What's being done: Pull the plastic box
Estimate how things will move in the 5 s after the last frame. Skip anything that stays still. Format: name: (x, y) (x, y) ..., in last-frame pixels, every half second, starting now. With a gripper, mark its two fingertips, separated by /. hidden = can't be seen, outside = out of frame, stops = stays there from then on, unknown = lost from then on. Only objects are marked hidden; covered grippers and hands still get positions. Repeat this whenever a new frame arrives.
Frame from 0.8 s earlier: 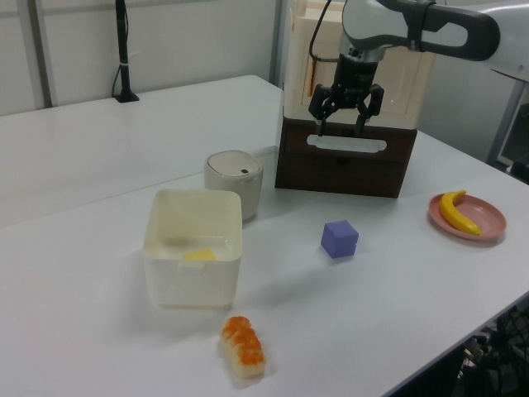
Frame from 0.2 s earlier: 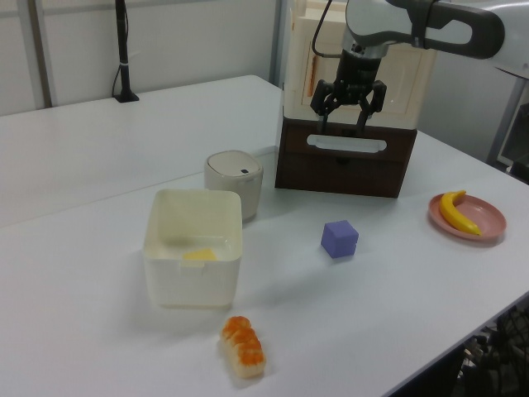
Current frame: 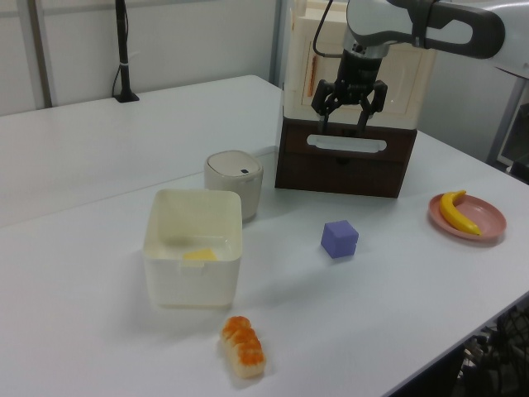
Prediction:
translucent white plastic box: (193, 247) (193, 247) (193, 247) (193, 247) (193, 247) (193, 247) (193, 247) (193, 247) (197, 247) (210, 248) (222, 247)
gripper: (360, 130)/(324, 131) (360, 131)/(324, 132) (358, 132)/(322, 132) (357, 132)/(321, 134) (346, 130)/(325, 142) (300, 146)/(297, 167) (229, 193)/(229, 219) (223, 202)/(223, 229) (233, 217)/(234, 243) (246, 229)/(248, 254) (255, 224)/(258, 249)

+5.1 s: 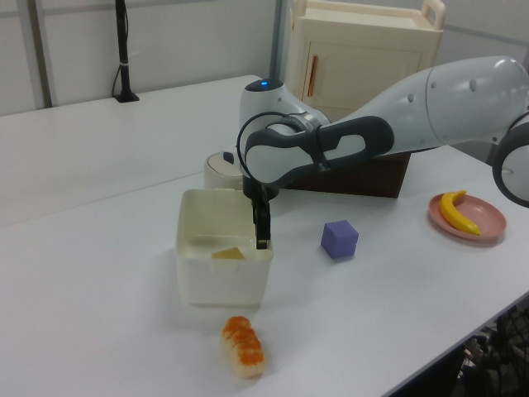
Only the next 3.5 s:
translucent white plastic box: (224, 246) (233, 245) (239, 244) stops
gripper: (259, 223)/(261, 247) (268, 213)/(270, 238) (274, 211)/(277, 235) (280, 196)/(276, 220) (272, 178)/(256, 199) (311, 150)/(282, 160) (379, 125)/(345, 131) (375, 126)/(340, 132)

